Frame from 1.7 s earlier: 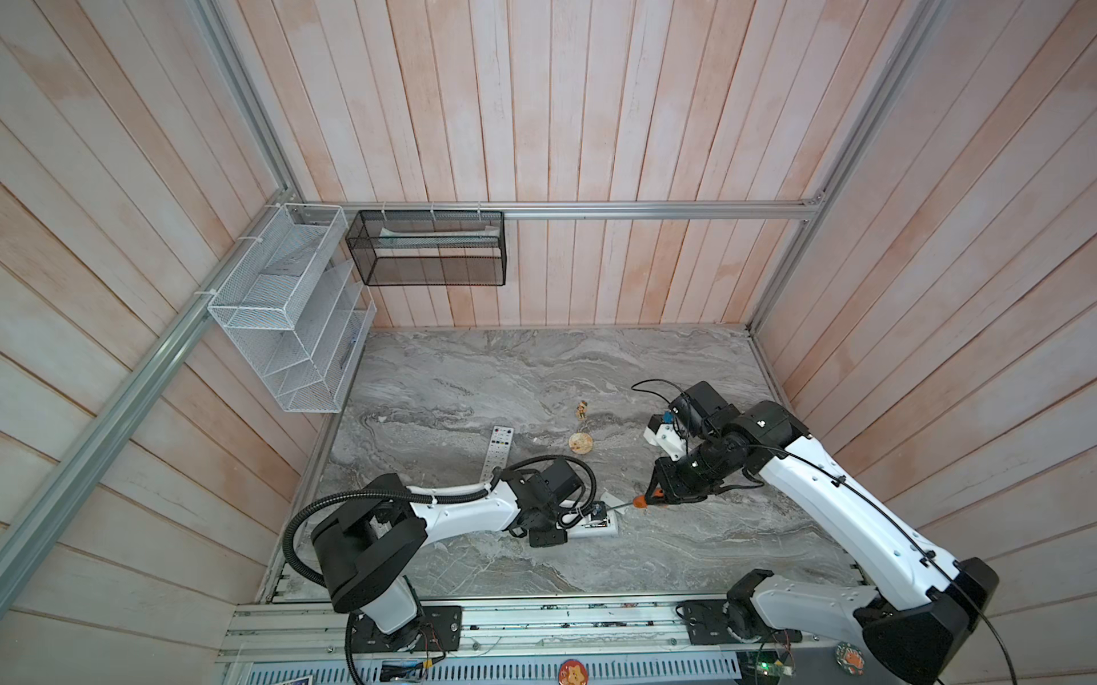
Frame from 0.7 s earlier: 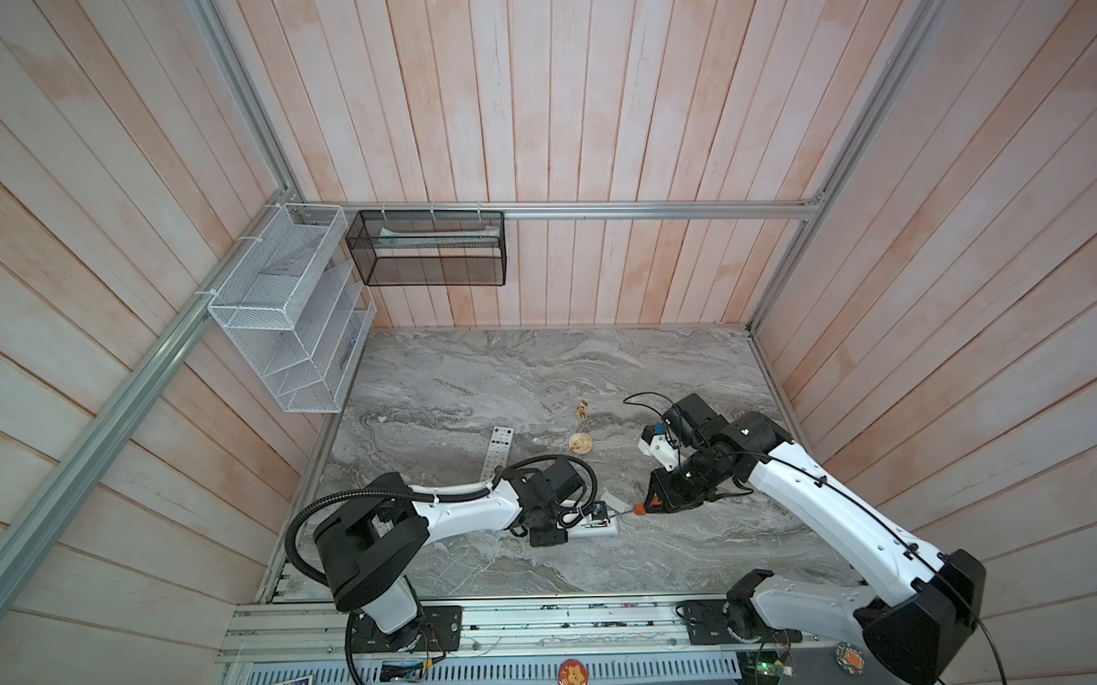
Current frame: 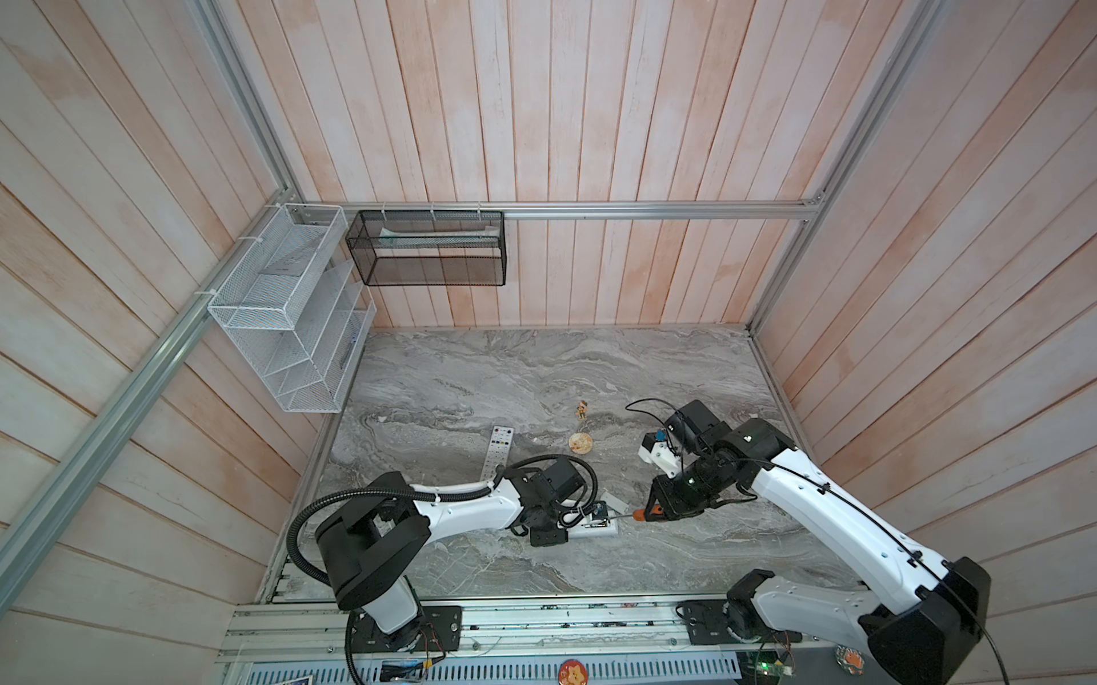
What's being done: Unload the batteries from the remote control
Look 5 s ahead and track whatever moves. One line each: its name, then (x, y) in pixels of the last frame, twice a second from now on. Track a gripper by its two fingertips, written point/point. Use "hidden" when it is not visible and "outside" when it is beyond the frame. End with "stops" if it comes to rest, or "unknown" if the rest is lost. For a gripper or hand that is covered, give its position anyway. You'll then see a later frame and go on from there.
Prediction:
orange-handled screwdriver: (643, 515) (642, 500) (641, 485) (644, 484) (646, 501) (644, 497) (648, 507) (646, 511) (641, 509) (636, 507) (624, 521)
small dark battery: (595, 522) (595, 522) (595, 522) (595, 522) (595, 522) (595, 522) (595, 522) (592, 524) (586, 528) (581, 531) (571, 529)
robot's left gripper: (558, 518)/(559, 540) (558, 518)/(559, 540) (558, 518)/(559, 540) (558, 518)/(559, 540) (558, 518)/(559, 539) (556, 505)/(560, 540) (556, 506)/(559, 540) (550, 496)/(556, 532) (526, 467)/(541, 508) (536, 442)/(551, 480) (547, 435)/(562, 474)
robot's right gripper: (646, 517)/(656, 515) (643, 513)/(653, 511) (634, 495)/(644, 493) (652, 481)/(663, 481) (651, 502)/(661, 502) (647, 494)/(657, 494) (654, 510)/(664, 510) (651, 506)/(661, 506) (636, 486)/(645, 486) (641, 505)/(650, 505) (629, 520)/(638, 520)

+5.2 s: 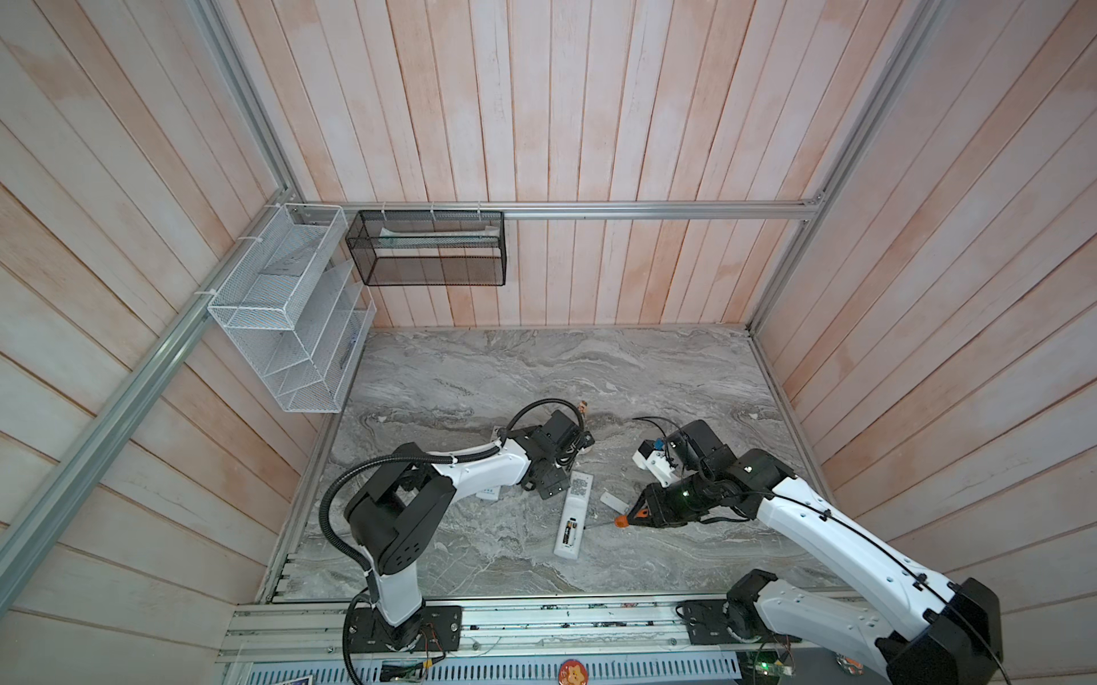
orange-handled screwdriver: (624, 521) (615, 522) (615, 520) (629, 512) (643, 502) (653, 497) (651, 497) (640, 504) (625, 511) (616, 515) (609, 526)
small white battery cover: (615, 503) (615, 503) (615, 503) (616, 505) (621, 510) (629, 517) (629, 517) (630, 520) (631, 522) hidden hidden
small dark battery: (571, 529) (571, 488) (571, 464) (571, 464) hidden hidden (571, 464) (571, 464) hidden hidden hidden
robot's left gripper: (537, 443)/(555, 480) (501, 461)/(539, 482) (528, 507)/(562, 535) (548, 515)/(573, 542) (561, 513)/(574, 531) (573, 505)/(584, 524) (562, 496)/(579, 527) (547, 502)/(564, 533) (557, 510)/(567, 529) stops
robot's right gripper: (629, 520)/(638, 520) (618, 523)/(626, 523) (622, 518)/(630, 517) (631, 518)/(640, 516) (648, 500)/(657, 499) (659, 495)/(668, 495) (660, 495)/(670, 495) (644, 506)/(653, 506) (630, 513)/(639, 514) (622, 512)/(631, 514) (612, 532)/(621, 535)

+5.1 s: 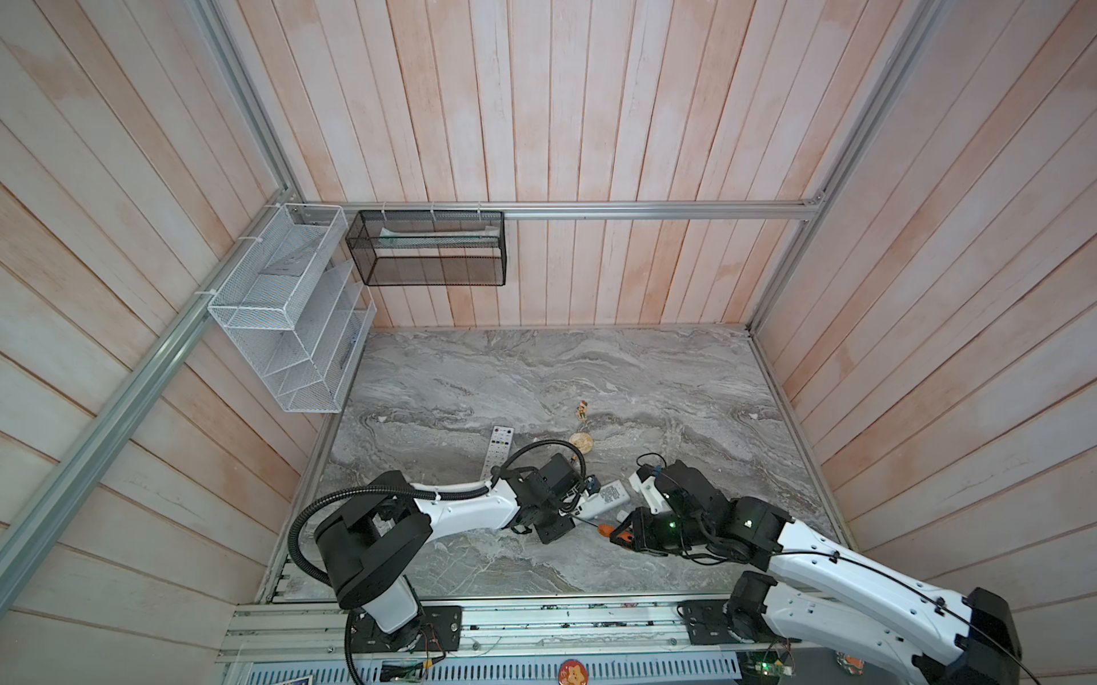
orange-handled screwdriver: (609, 531) (612, 538) (603, 541) (595, 527) (593, 515) (611, 499) (629, 483) (637, 460) (633, 430) (621, 418) (605, 420)
robot's left gripper: (558, 511)/(567, 530) (557, 510)/(567, 529) (556, 508)/(566, 528) (551, 507)/(561, 525) (550, 507)/(560, 521) (552, 501)/(563, 513) (549, 505)/(560, 520) (540, 487)/(565, 518) (514, 419)/(549, 431) (560, 420)/(572, 404) (584, 388)/(584, 387)
robot's right gripper: (613, 537)/(622, 539) (618, 548)/(626, 550) (608, 558)/(615, 558) (600, 537)/(607, 536) (596, 521)/(603, 521) (600, 506)/(607, 505) (632, 485)/(640, 485) (646, 477)/(654, 477) (641, 443)/(649, 443) (620, 417)/(626, 415) (606, 428)/(611, 426)

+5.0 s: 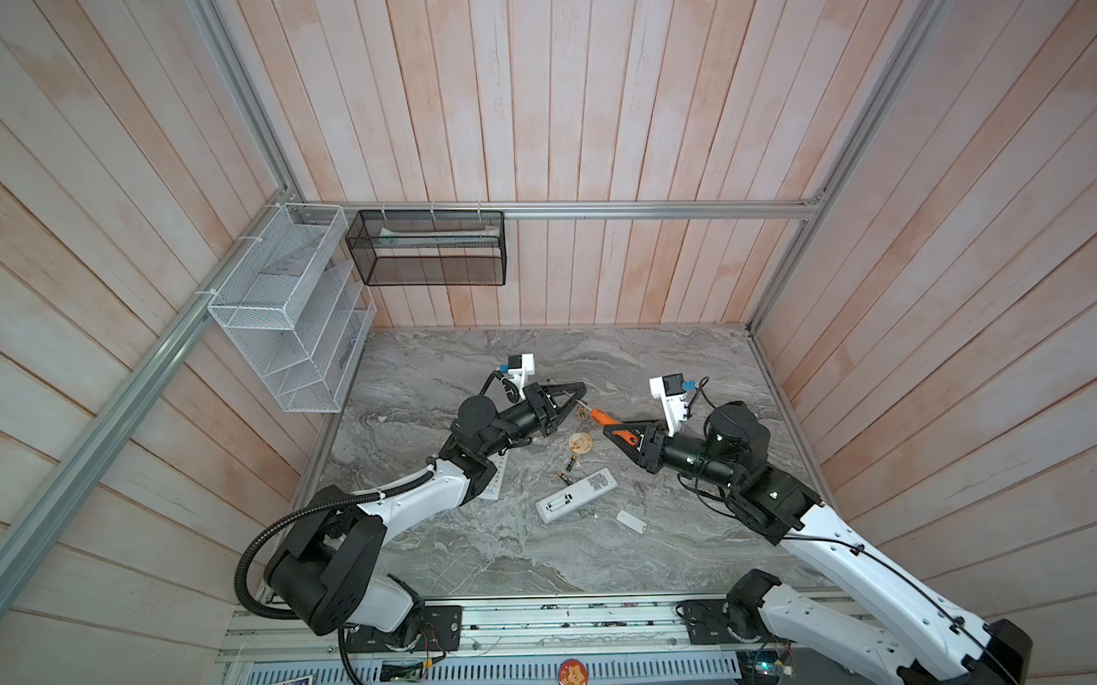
slim white remote control: (495, 462) (495, 462) (495, 462) (495, 462) (495, 462) (495, 462) (495, 462) (495, 462) (502, 466) (521, 441) (539, 416)
orange-handled screwdriver: (605, 420) (600, 435) (595, 447) (593, 450) (644, 439) (649, 446) stops
robot's left gripper: (584, 388)/(584, 387) (585, 393)/(585, 392) (586, 409)/(587, 409) (584, 410)/(586, 409) (533, 414)/(559, 402) (490, 448)/(528, 440) (479, 451)/(518, 449) (483, 453)/(512, 455) (497, 455)/(516, 456) (534, 401)/(542, 395) (547, 395)/(550, 390)
robot's right gripper: (606, 428)/(611, 426) (597, 427)/(618, 421) (582, 453)/(598, 447) (585, 447)/(590, 446) (640, 440)/(647, 441) (645, 454)/(652, 455) (644, 452)/(652, 453) (642, 439)/(659, 441) (635, 423)/(653, 426) (581, 443)/(589, 438) (551, 432)/(554, 423)

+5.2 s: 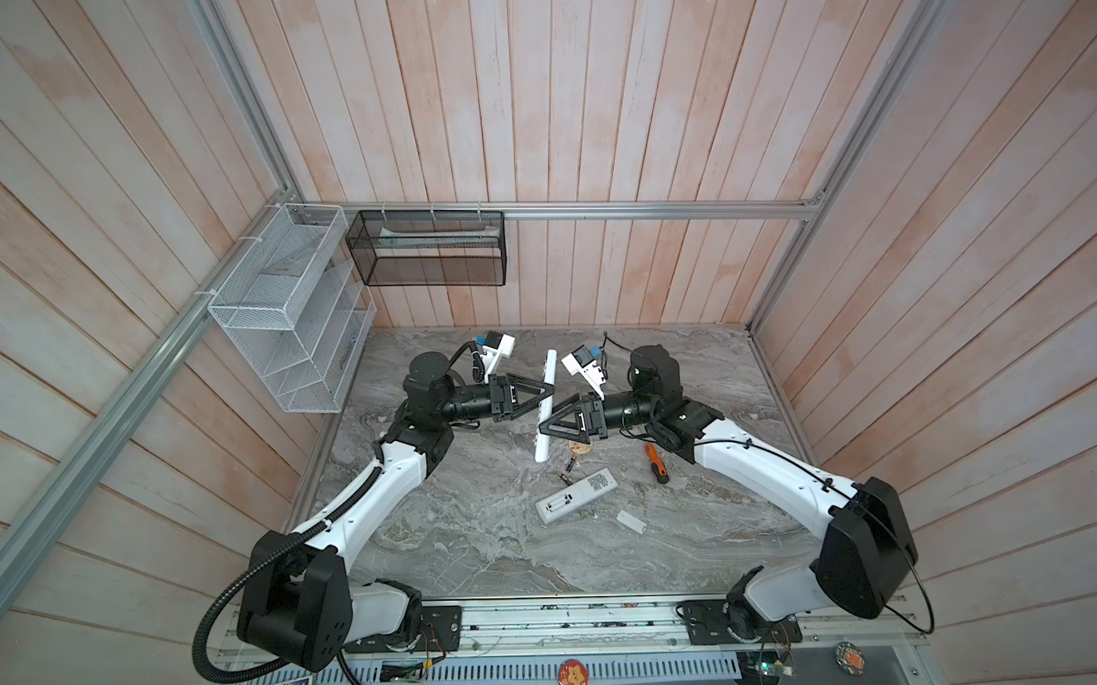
slim white remote control: (547, 406) (550, 406) (564, 413) (571, 480) (563, 530) stops
robot's left gripper: (550, 395)/(553, 390) (551, 392)/(553, 390) (520, 400)/(529, 391) (494, 438)/(514, 427) (467, 458)/(498, 445) (482, 482)/(507, 464) (484, 496)/(506, 474) (497, 511)/(517, 487) (518, 516)/(535, 489) (529, 518)/(545, 491) (530, 520)/(540, 505)
robot's right gripper: (540, 429)/(542, 420) (535, 426)/(535, 424) (552, 433)/(559, 429) (578, 503)/(591, 489) (570, 551)/(578, 530) (566, 538)/(574, 517) (572, 557)/(578, 535) (574, 555)/(580, 533) (566, 549)/(573, 527) (564, 552)/(575, 519) (570, 528)/(592, 493)

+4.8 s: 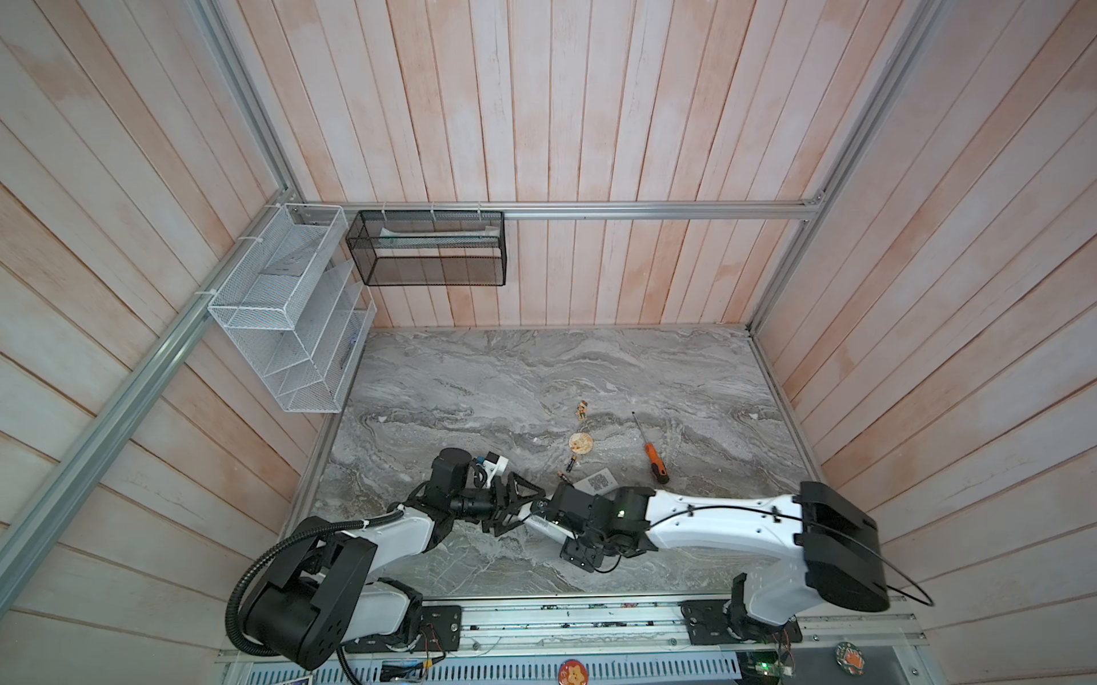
slim white remote control: (560, 538) (569, 528) (569, 497) (535, 464) (516, 449) stops
robot's left gripper: (530, 516)/(544, 494) (534, 516)/(536, 513) (533, 487)/(535, 485) (497, 441)/(501, 439) (488, 449)/(492, 447) (489, 449)/(493, 447) (488, 454)/(492, 452) stops
robot's right gripper: (570, 551)/(583, 515) (587, 510)/(615, 483) (586, 475)/(618, 470) (565, 435)/(595, 437) (544, 437)/(571, 441) (532, 446)/(559, 452) (526, 445)/(552, 452) (520, 450)/(547, 458) stops

